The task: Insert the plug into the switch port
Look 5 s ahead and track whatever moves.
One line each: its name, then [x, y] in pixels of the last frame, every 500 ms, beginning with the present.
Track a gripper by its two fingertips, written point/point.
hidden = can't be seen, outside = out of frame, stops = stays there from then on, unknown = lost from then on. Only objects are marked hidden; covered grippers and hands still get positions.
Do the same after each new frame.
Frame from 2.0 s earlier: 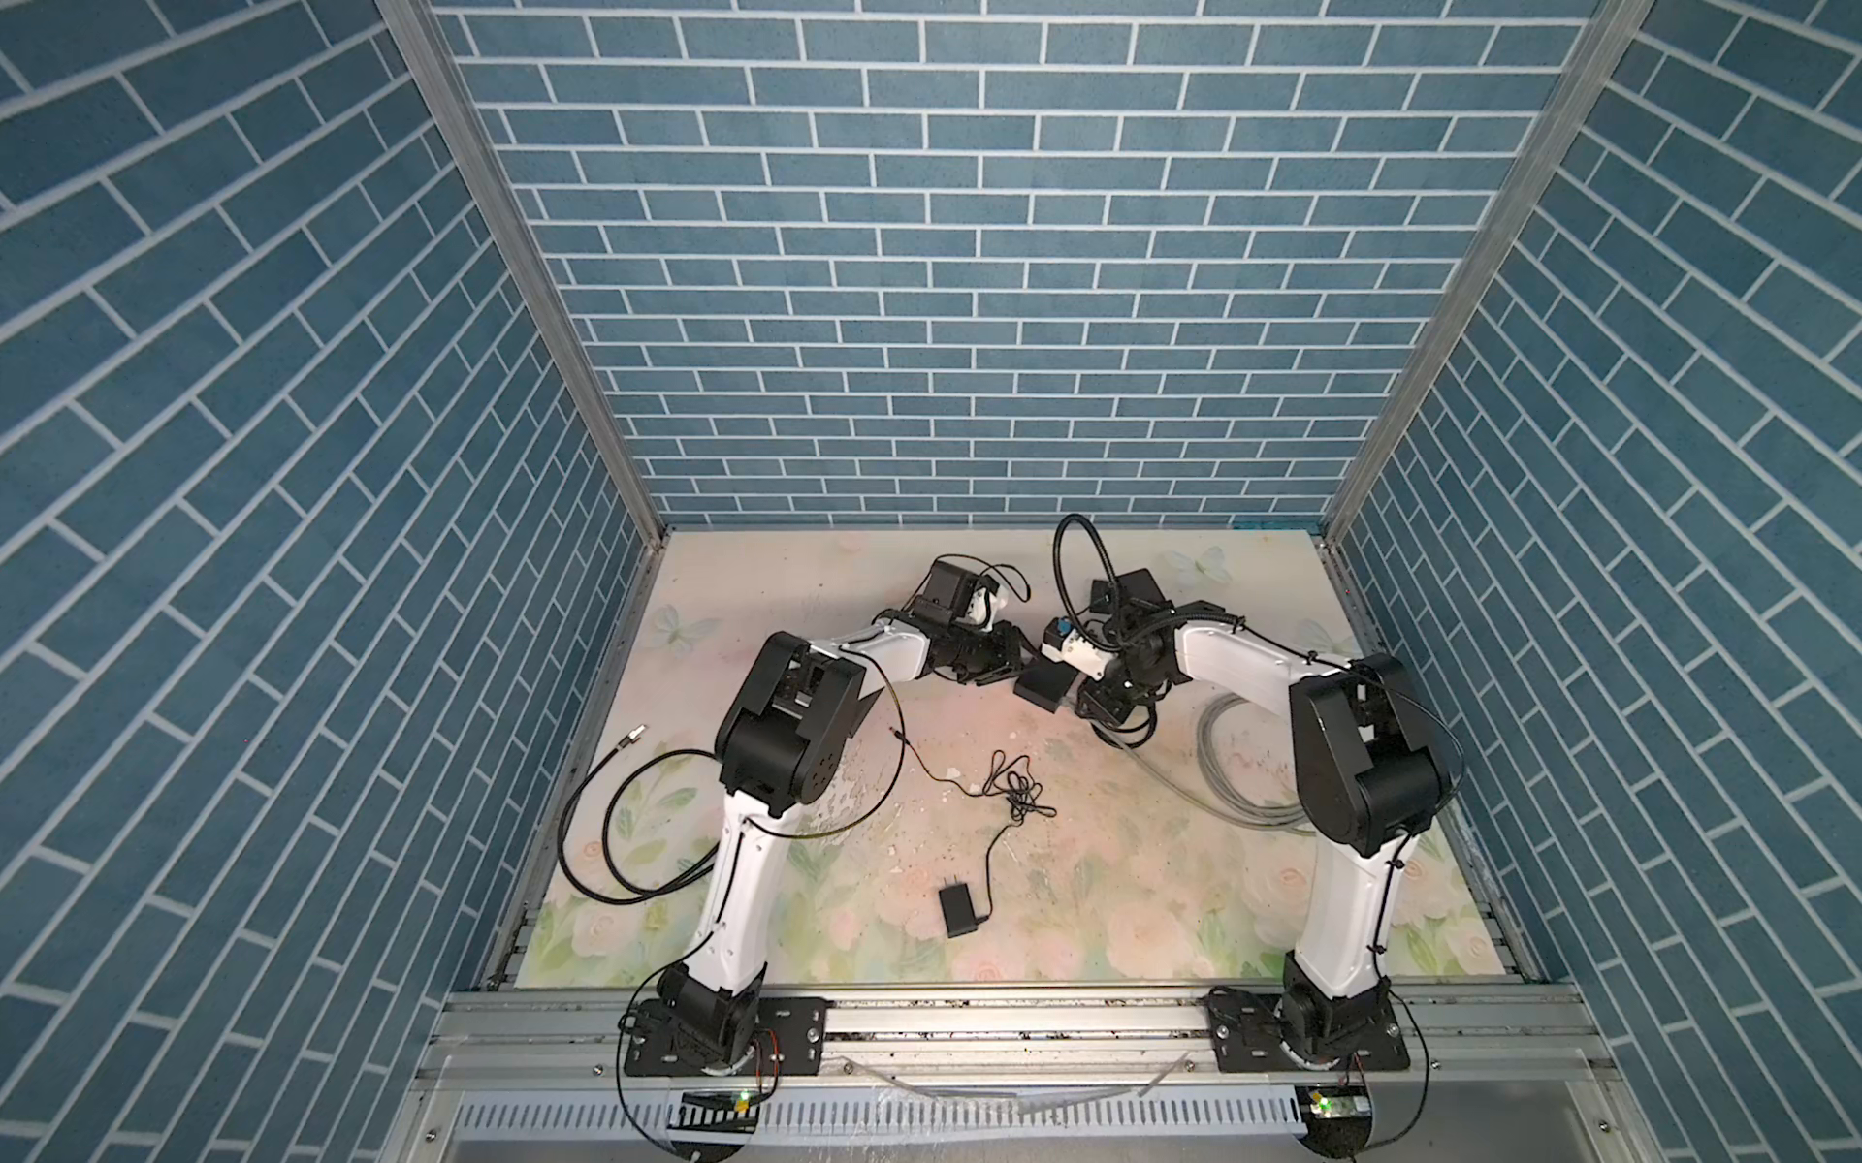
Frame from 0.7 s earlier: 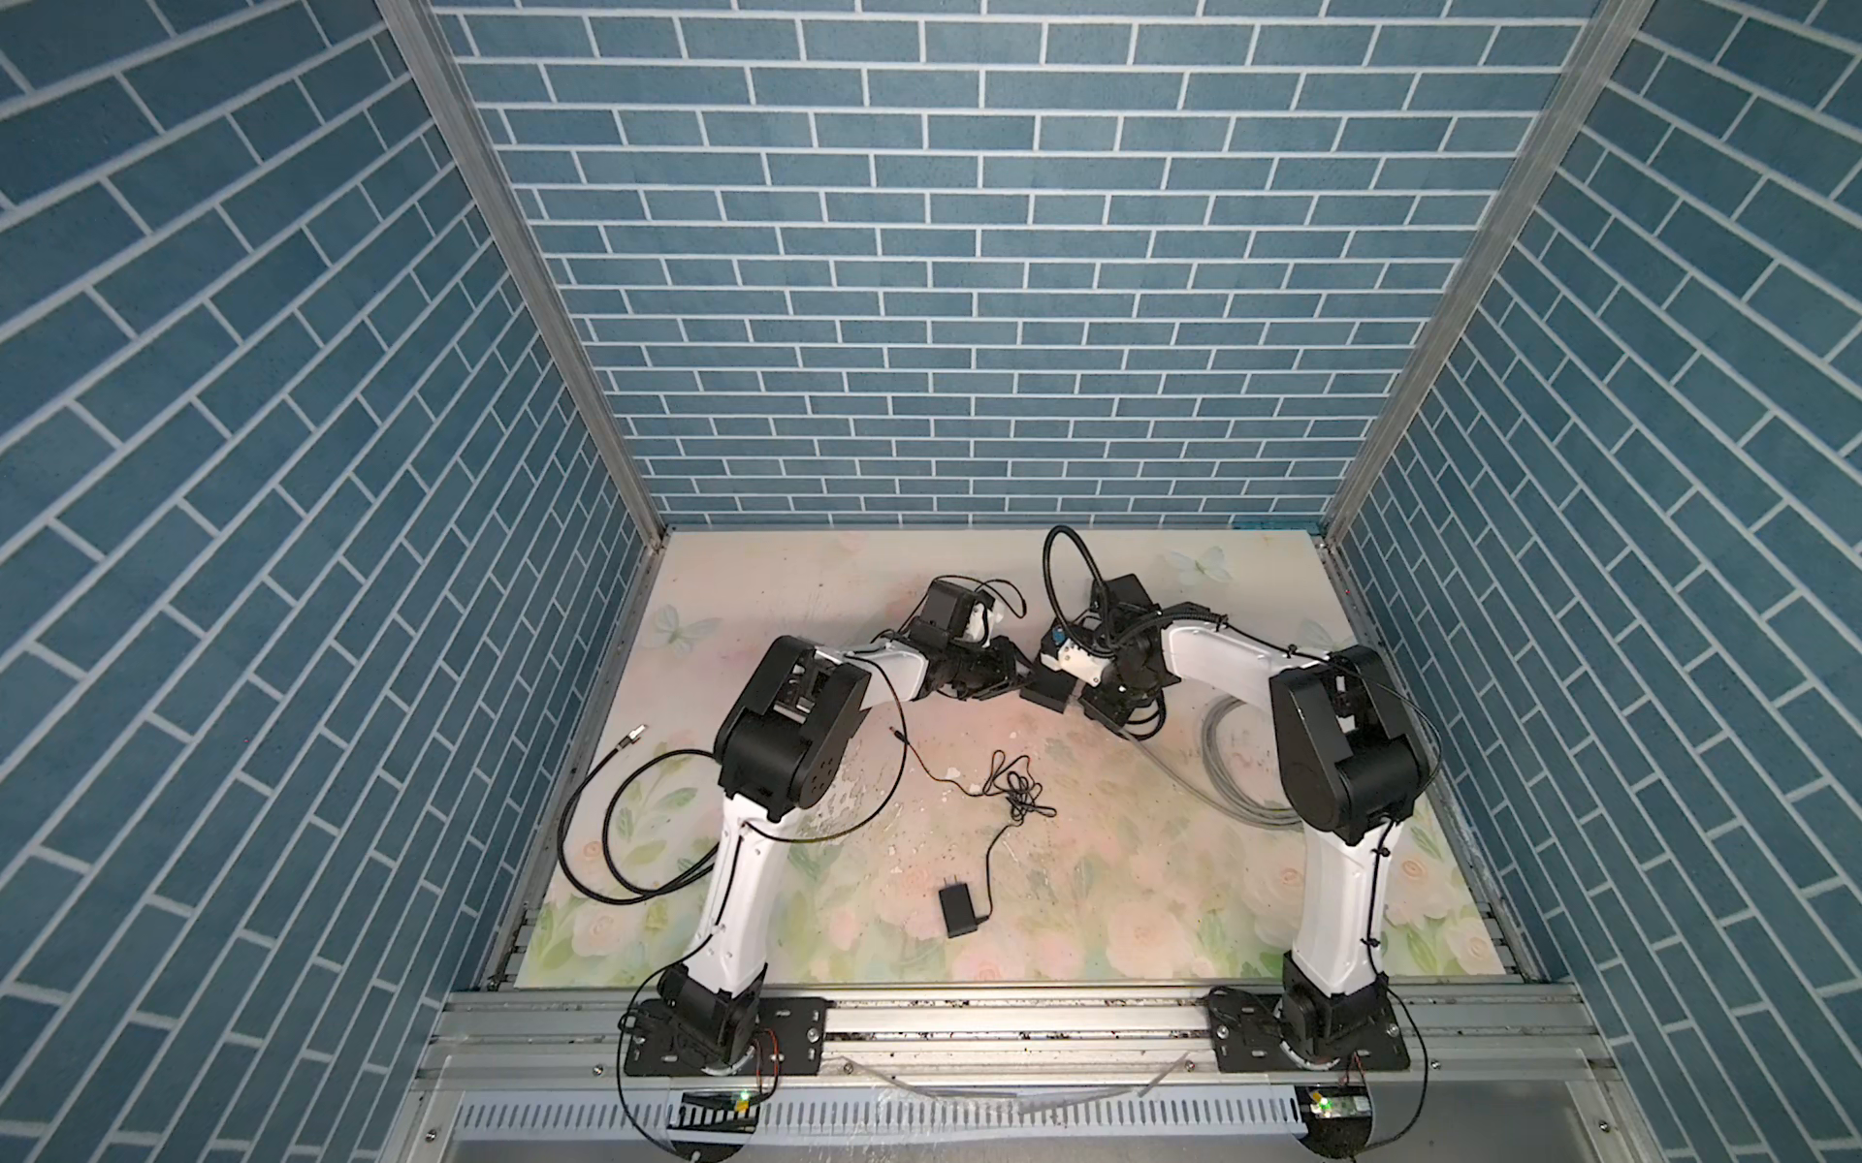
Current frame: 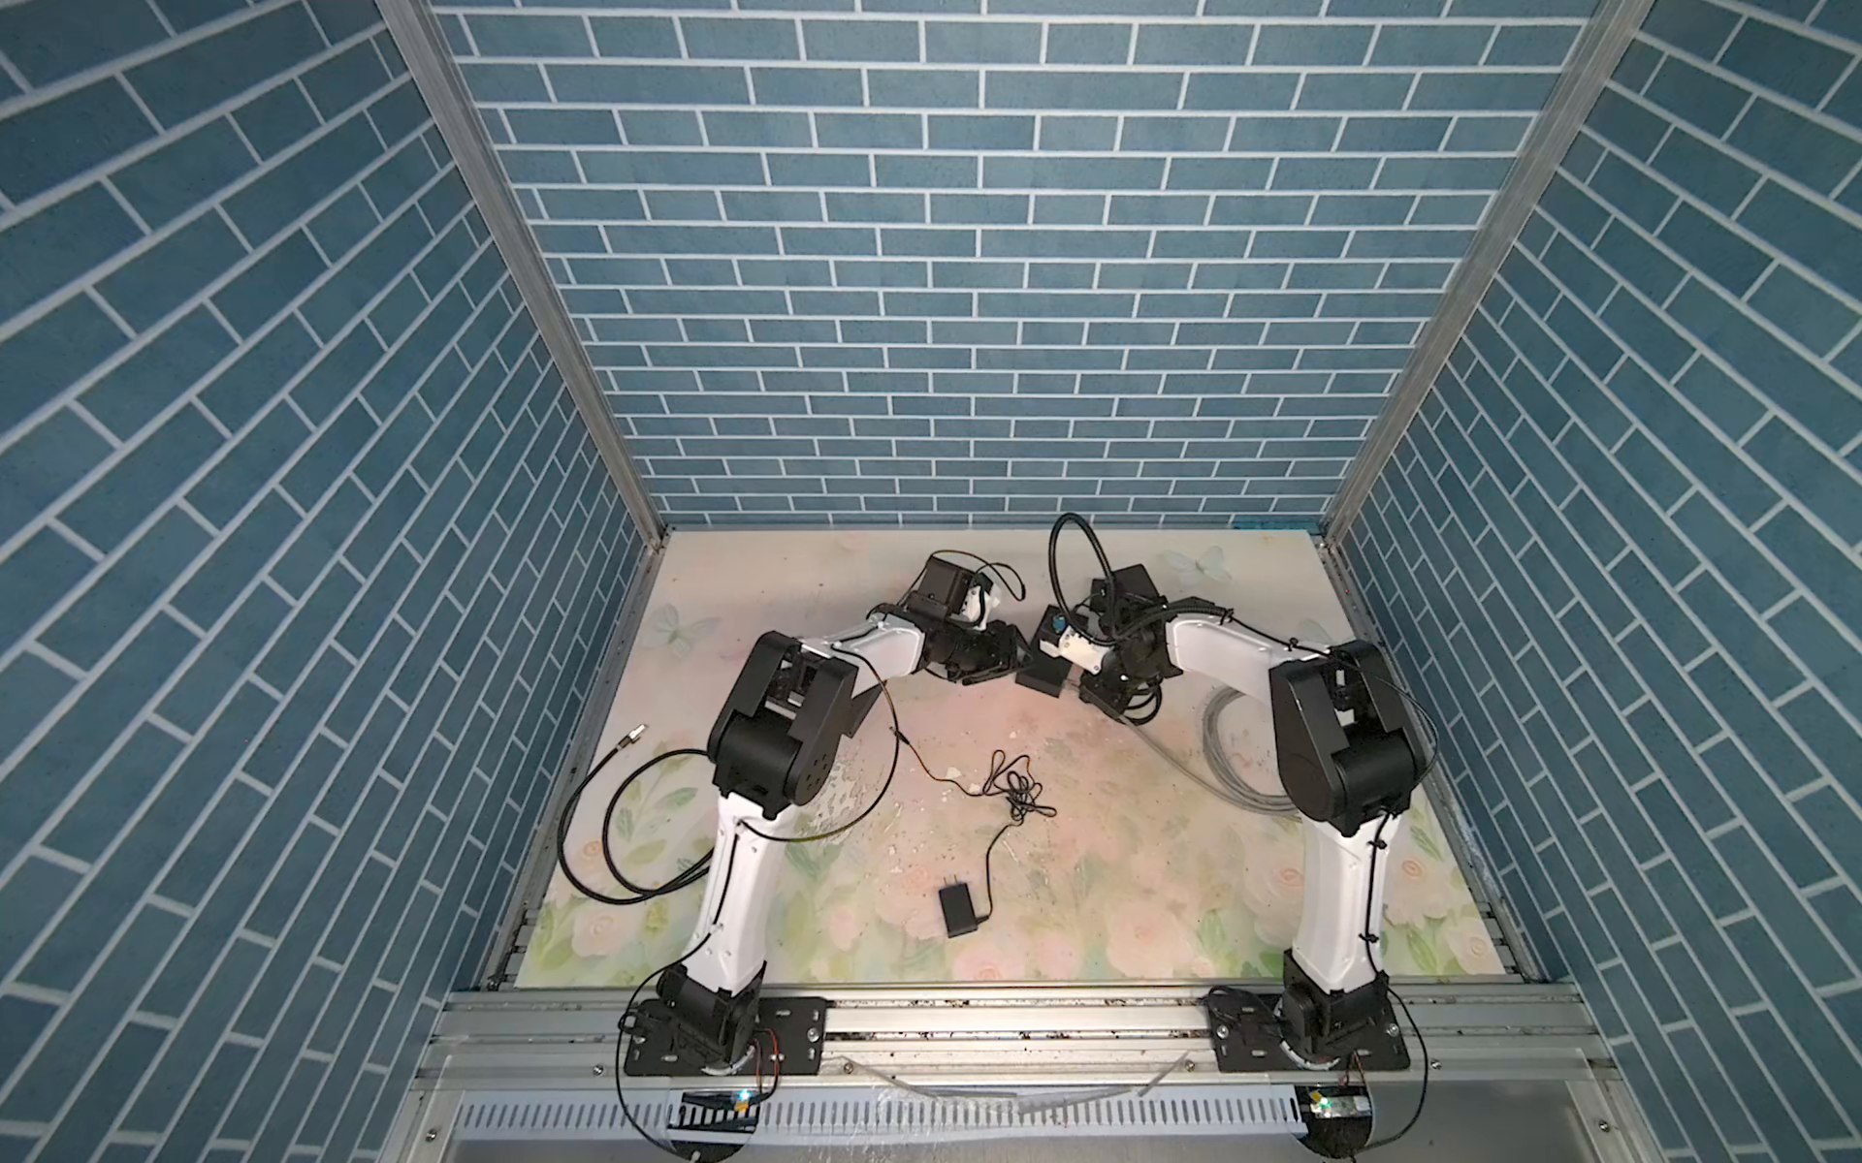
small black switch box: [1050, 651] [1082, 631] stops
large dark grey network switch: [820, 689] [820, 689] [820, 689] [820, 689] [820, 689] [820, 689] [820, 689] [837, 680] [875, 676] [910, 700] [946, 724]
black power adapter with thin cord and plug: [983, 826] [983, 826] [983, 826] [983, 826] [983, 826] [985, 826] [987, 826] [996, 825] [1011, 826] [1024, 833] [1036, 840]
robot's left gripper: [1005, 667]/[1034, 658] [903, 603]/[942, 593] [816, 635]/[862, 624] [797, 658]/[845, 647] [751, 661]/[797, 644] [740, 665]/[787, 647] [745, 697]/[793, 673] [780, 703]/[822, 679] [839, 669]/[877, 664] [914, 703]/[943, 718] [908, 695]/[944, 708]
robot's right gripper: [1086, 697]/[1088, 695] [1098, 675]/[1113, 654] [1059, 640]/[1098, 606] [964, 756]/[988, 727] [925, 755]/[947, 729] [902, 747]/[916, 730] [910, 732]/[911, 731] [927, 724]/[928, 723] [976, 696]/[977, 696] [1022, 709]/[1022, 708] [1030, 737]/[1030, 736]

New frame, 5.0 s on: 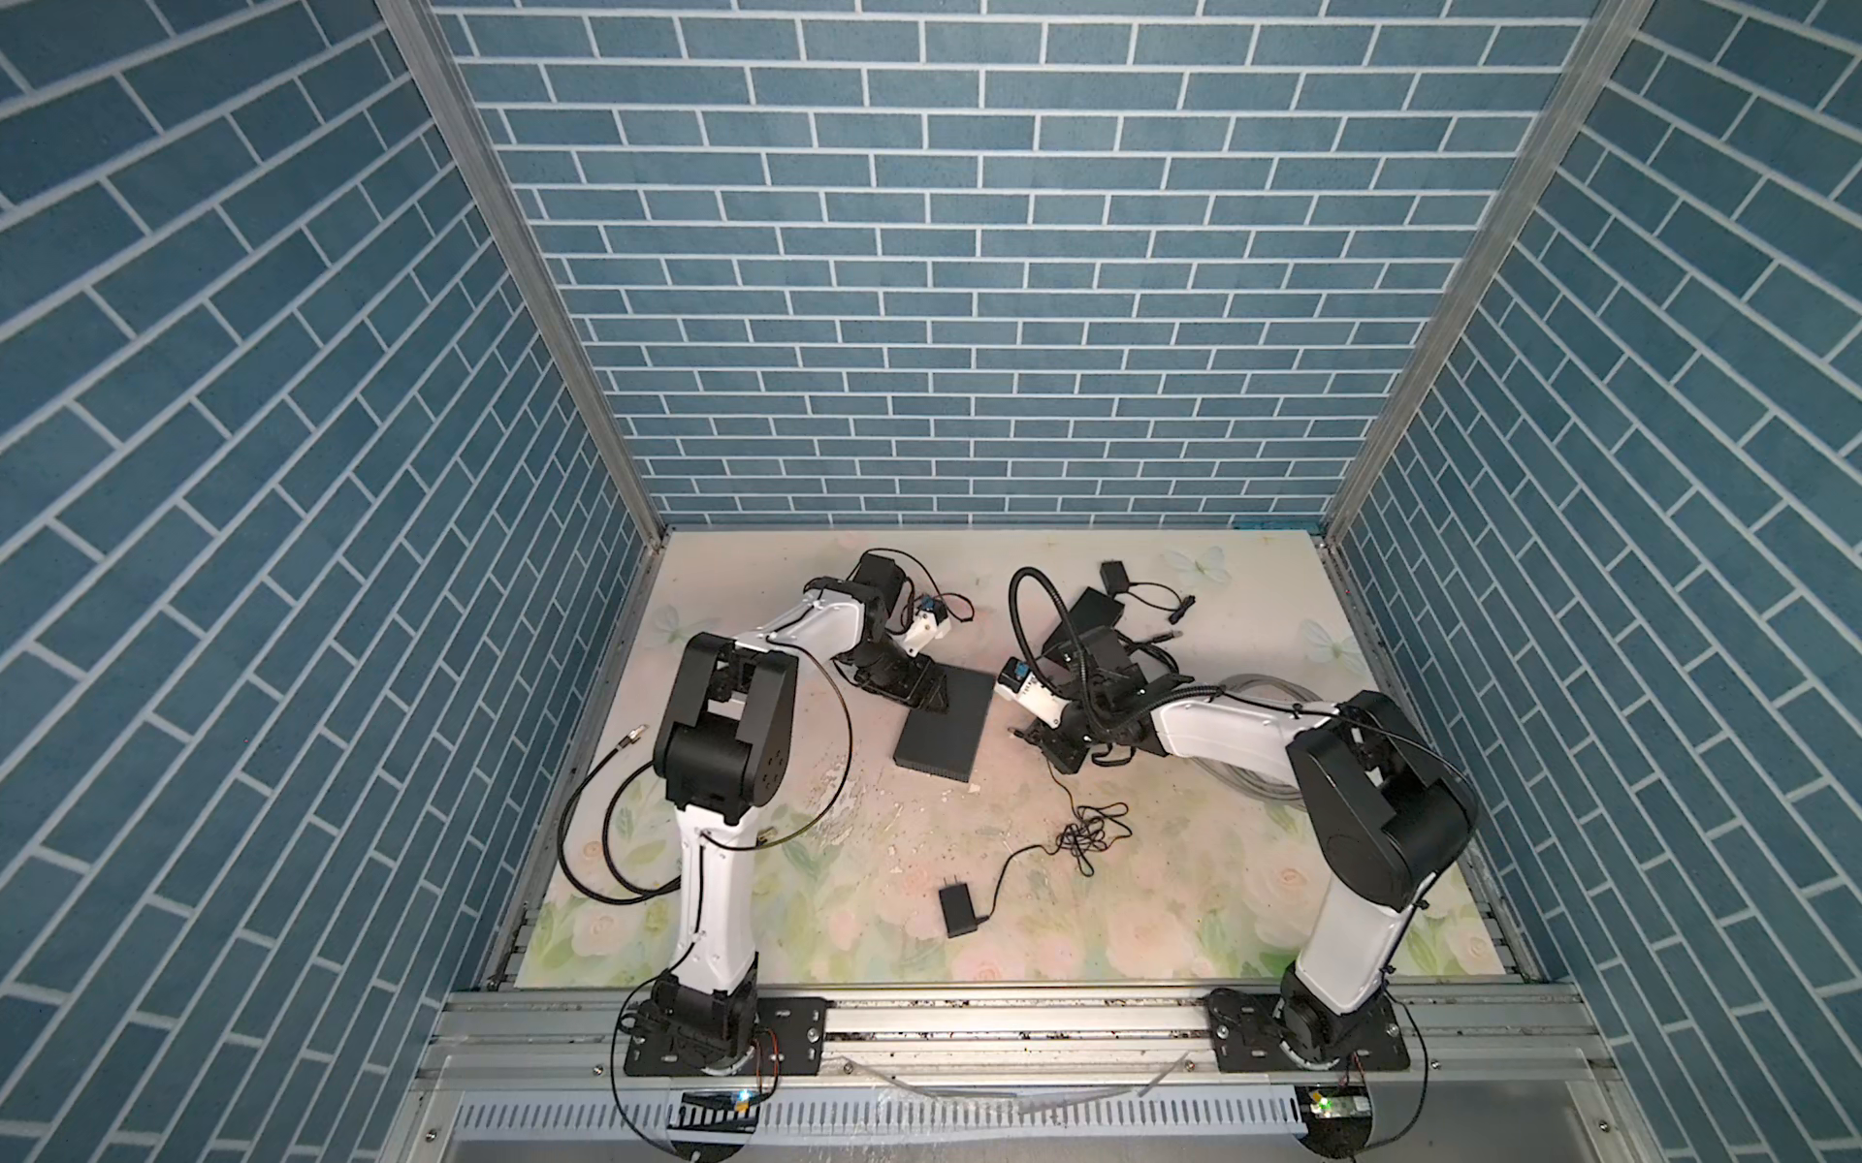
robot's right gripper: [1030, 737]/[1030, 736] [1026, 716]/[1026, 715] stops

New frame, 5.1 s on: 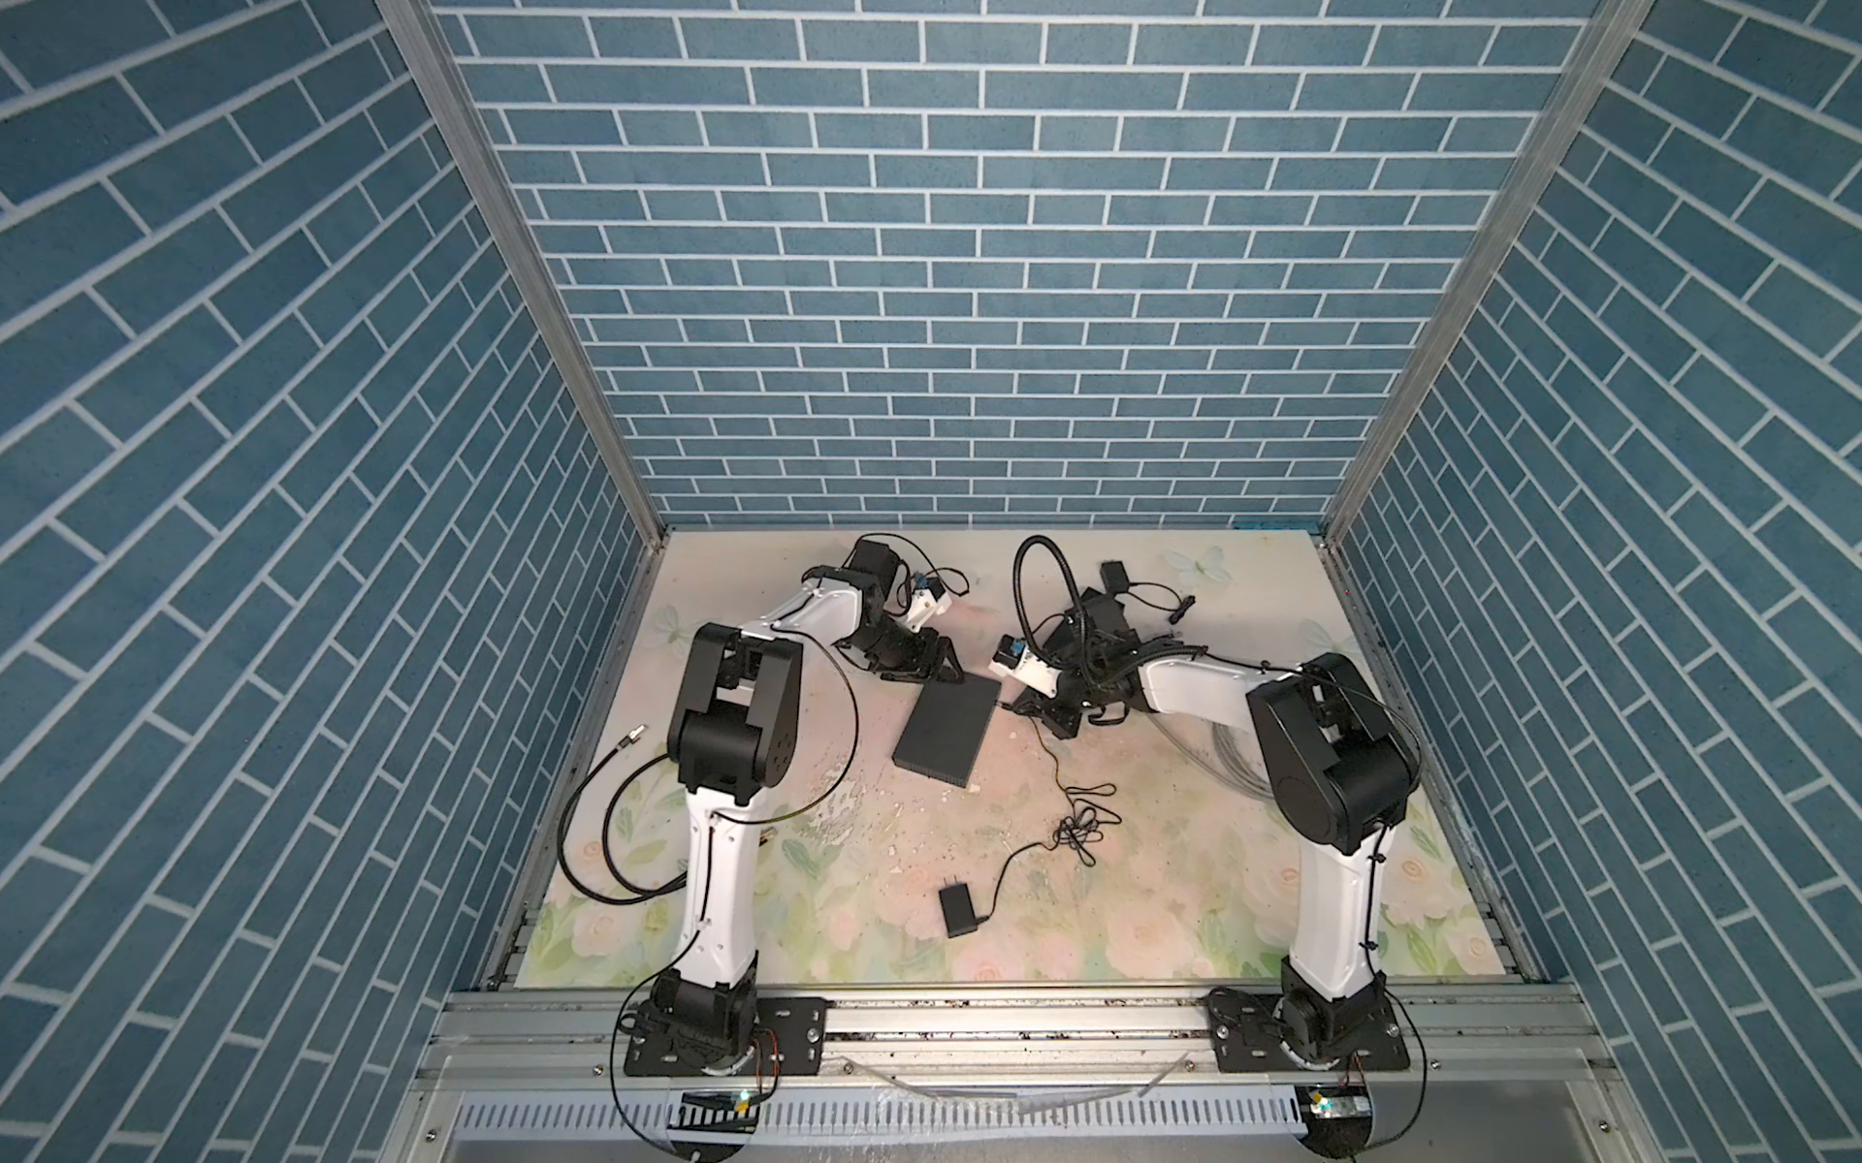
robot's right gripper: [1017, 709]/[1017, 708] [1015, 709]/[1015, 708] [1012, 709]/[1012, 708] [1011, 700]/[1011, 700] [1008, 699]/[1008, 698] [1001, 700]/[1001, 699] [982, 713]/[982, 713] [980, 712]/[980, 711] [980, 711]/[981, 710] [981, 710]/[981, 709] [979, 692]/[980, 691]

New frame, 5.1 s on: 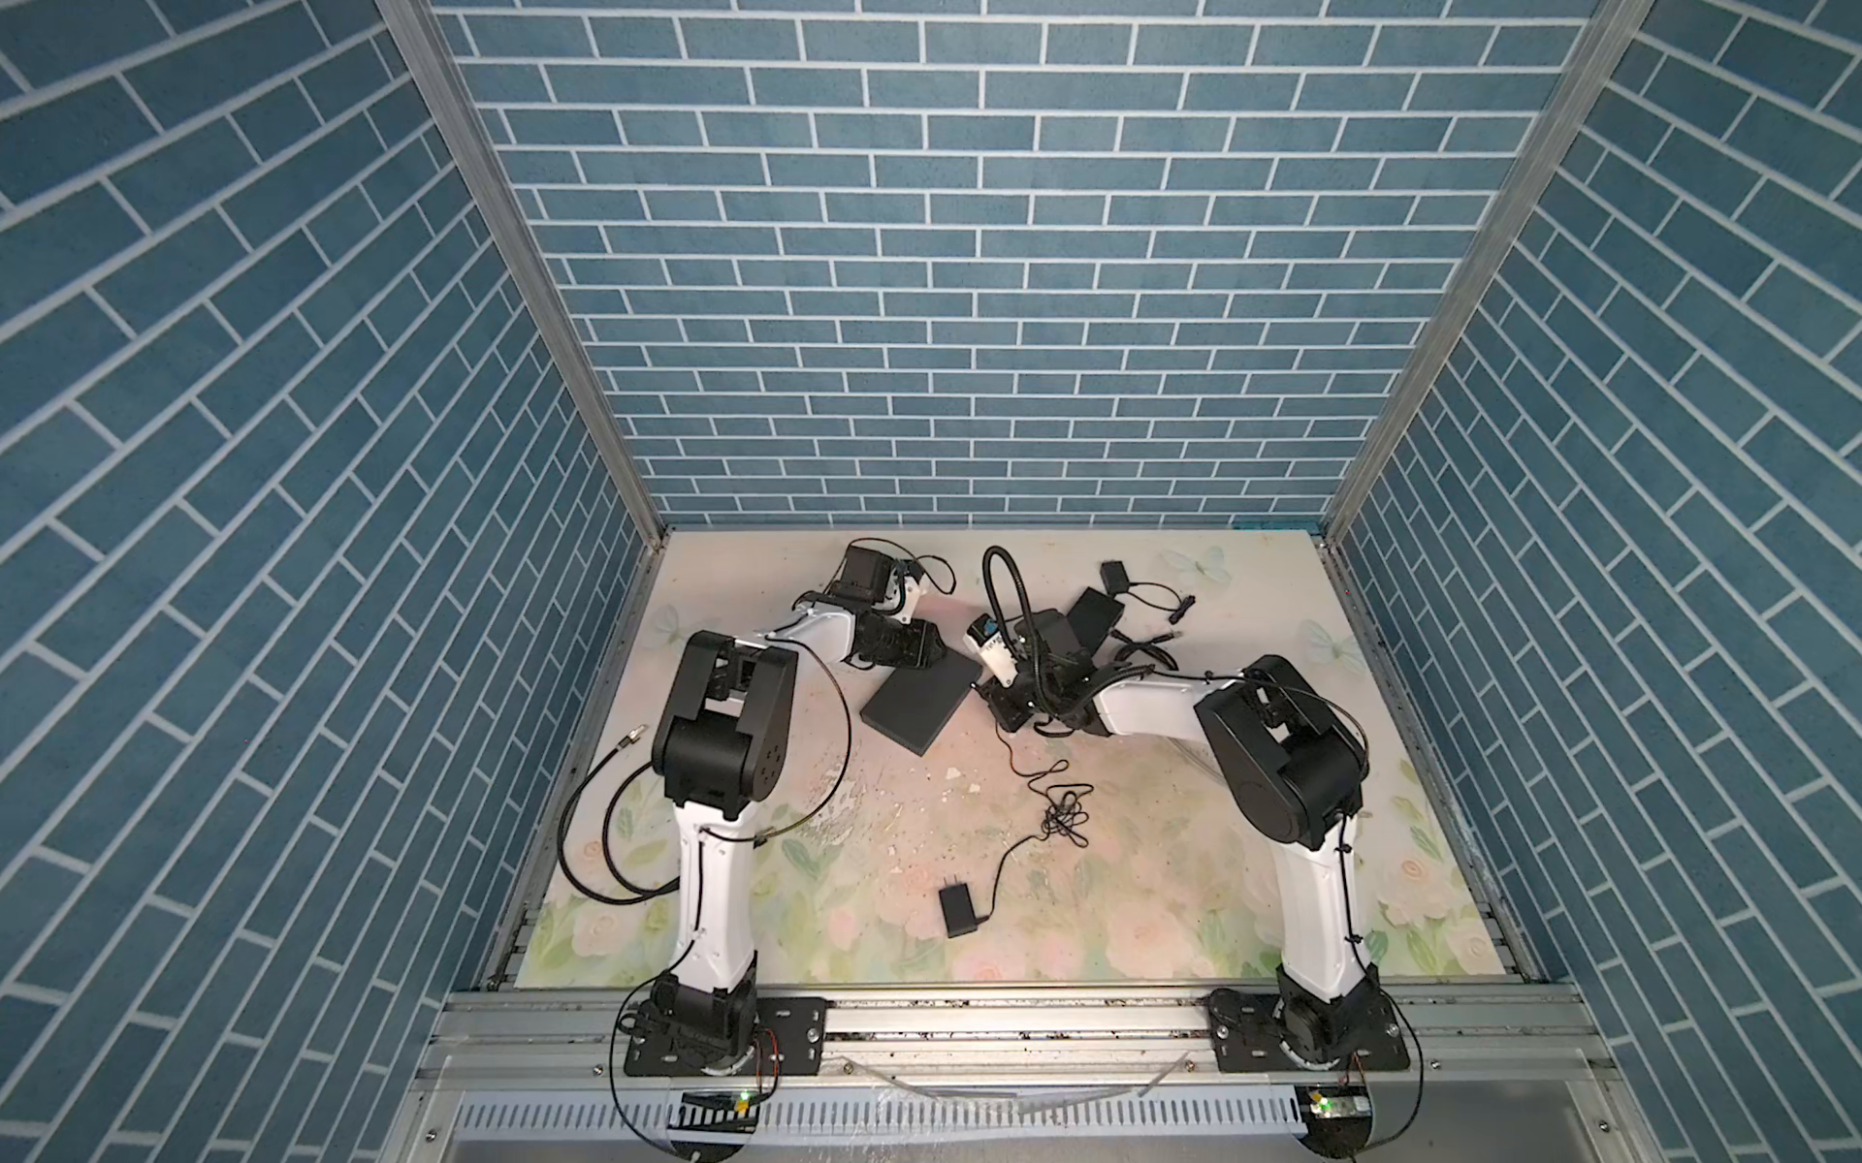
large dark grey network switch: [922, 698] [949, 745] [951, 747] [951, 747] [951, 750] [951, 756] [949, 749] [949, 741] [949, 730] stops
black power adapter with thin cord and plug: [1015, 826] [1039, 852] stops
robot's left gripper: [924, 656]/[950, 659] [954, 701]/[980, 700] [954, 702]/[981, 697] [959, 704]/[987, 700] [958, 706]/[985, 702] [957, 713]/[985, 710] [965, 705]/[989, 707] [967, 699]/[988, 702] [970, 688]/[988, 693] stops
robot's right gripper: [977, 691]/[980, 688] [992, 671]/[1008, 655] [1011, 734]/[1030, 720] [1020, 785]/[1035, 775] [1016, 781]/[1024, 775] [1017, 776]/[1019, 775] [1013, 768]/[1015, 766] [1013, 757]/[1015, 756] [1013, 746]/[1014, 745] [1009, 731]/[1010, 730] [1009, 731]/[1011, 730]

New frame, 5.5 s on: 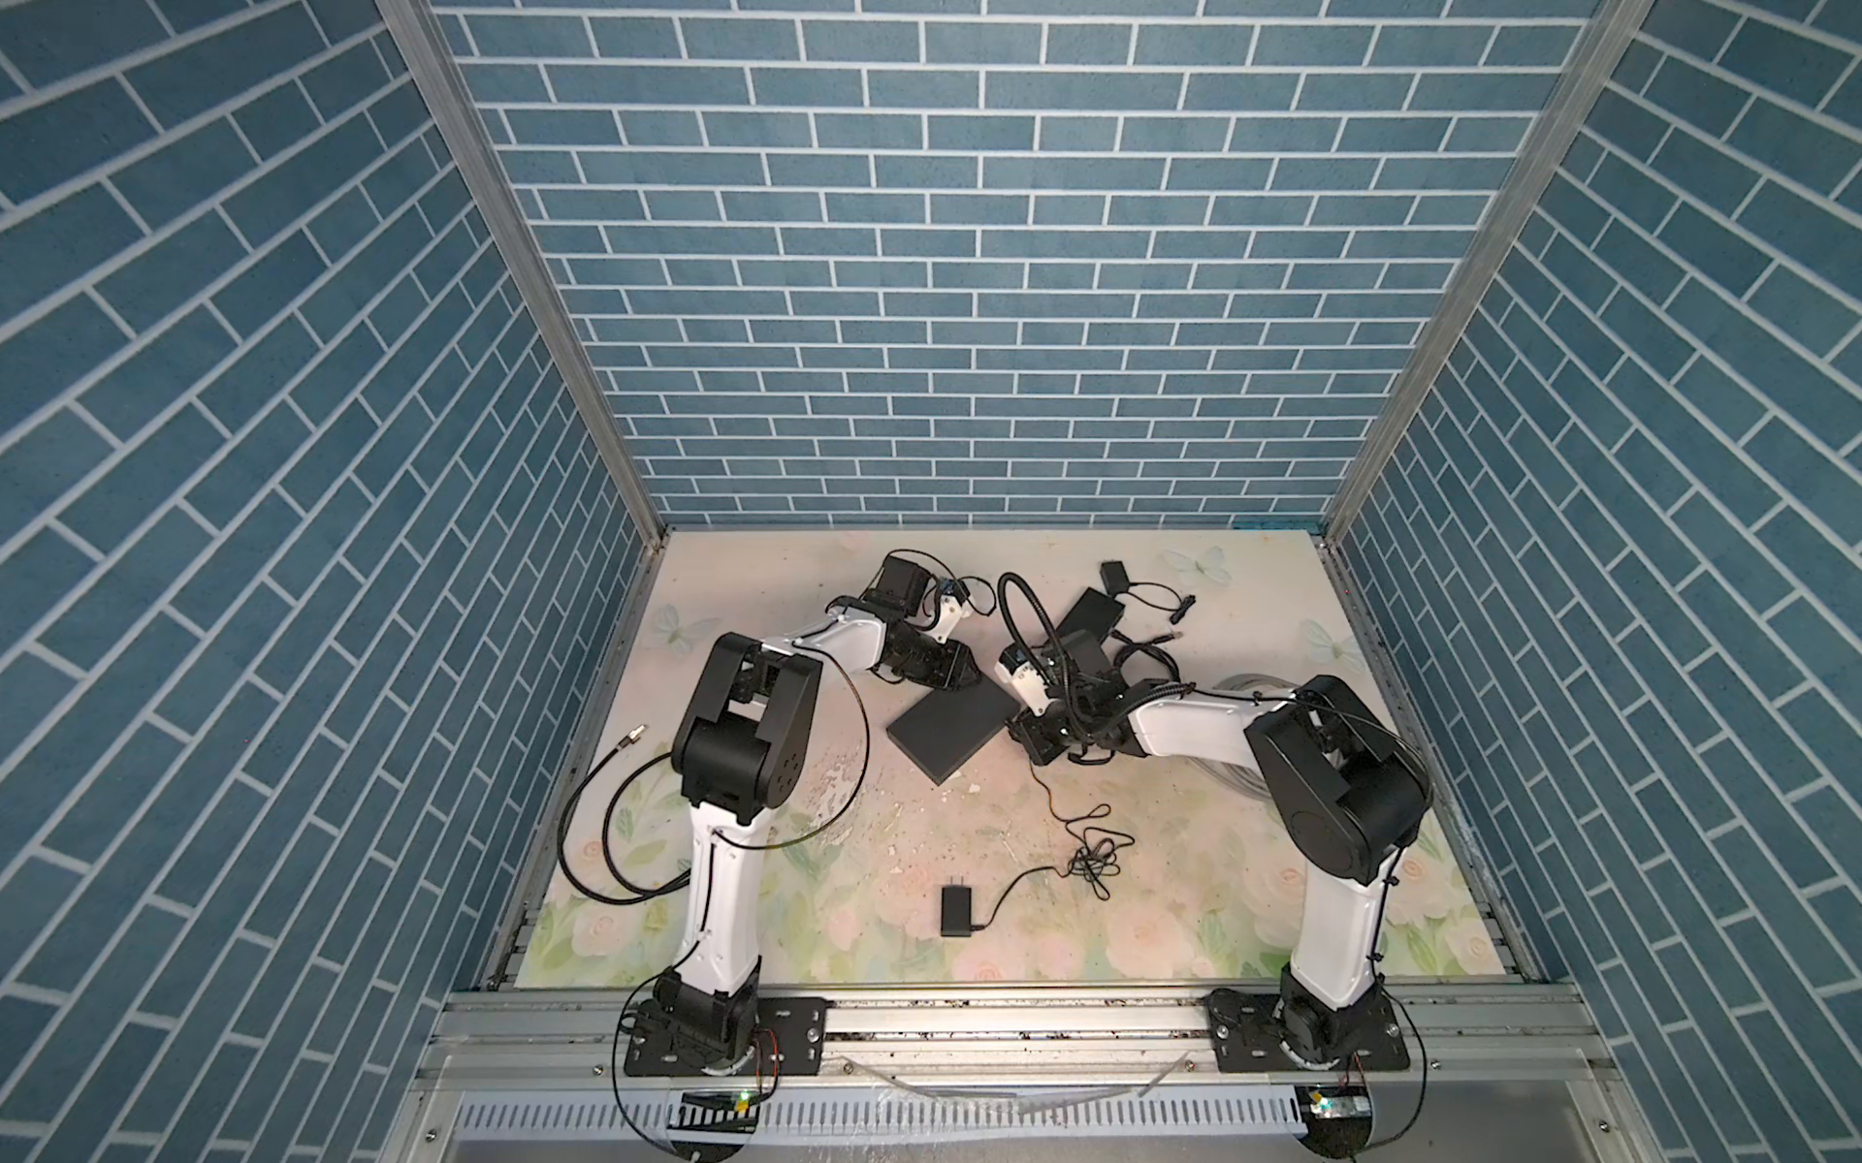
robot's left gripper: [964, 682]/[983, 687] [954, 704]/[980, 703] [944, 712]/[972, 705] [933, 714]/[963, 706] [929, 715]/[959, 708] [928, 733]/[957, 724] [930, 739]/[958, 729] [934, 715]/[962, 705] [890, 716]/[922, 708] [746, 800]/[785, 786] [723, 844]/[769, 829]
robot's right gripper: [1008, 731]/[1012, 728] [1014, 714]/[1030, 699] [1008, 709]/[1033, 706] [971, 737]/[1008, 747] [977, 744]/[1019, 760] [958, 711]/[1000, 727] [994, 694]/[1035, 708] [993, 699]/[1032, 711] [1039, 685]/[1081, 697] stops

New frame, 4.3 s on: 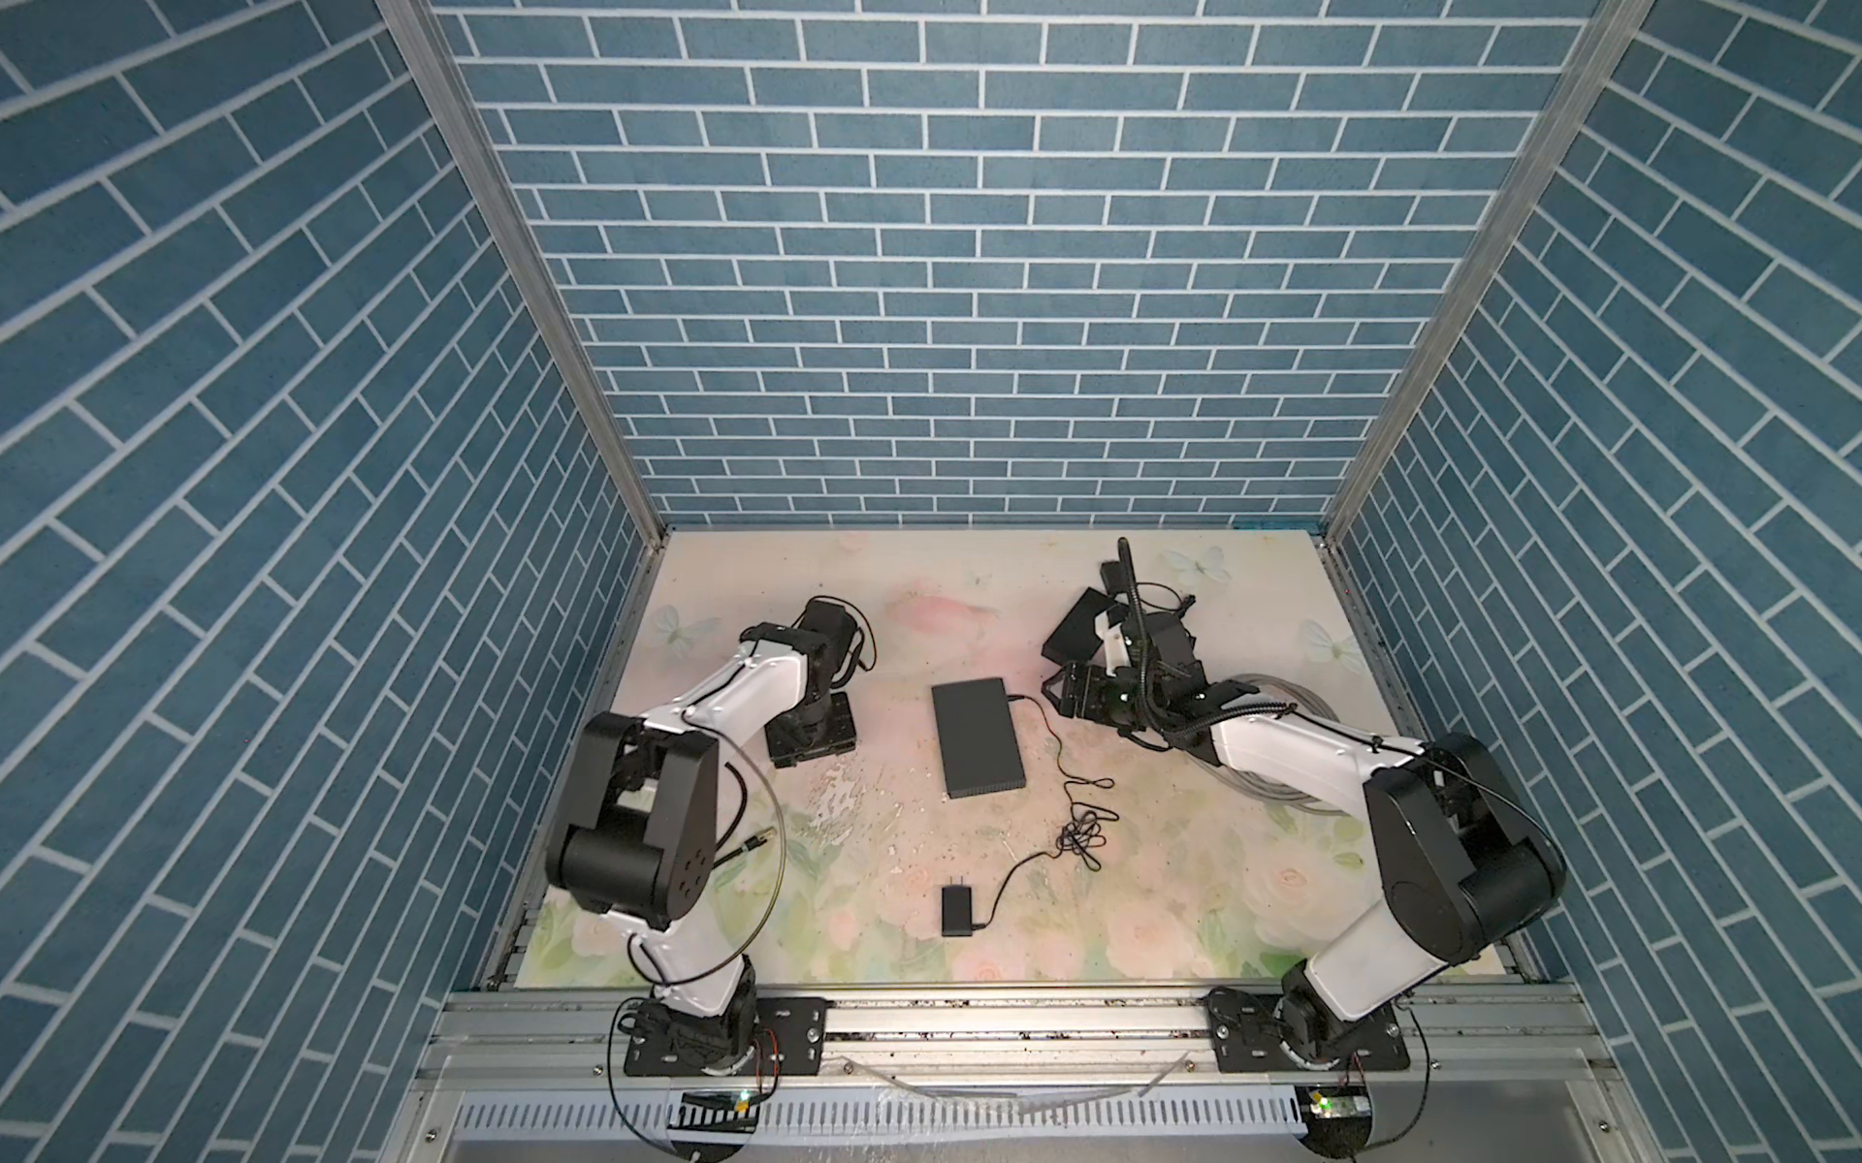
loosely looped black ethernet cable: [655, 823] [655, 823] [655, 823] [655, 823] [655, 817] [669, 794] [756, 725] [791, 698] stops
robot's left gripper: [794, 762]/[832, 753] [724, 840]/[765, 826] [742, 841]/[755, 836] [715, 860]/[750, 839] [712, 872]/[736, 840] [731, 851]/[743, 835] [816, 758]/[833, 742] [826, 700]/[848, 715] [825, 770]/[828, 785] [830, 742]/[833, 758] [835, 748]/[837, 764]

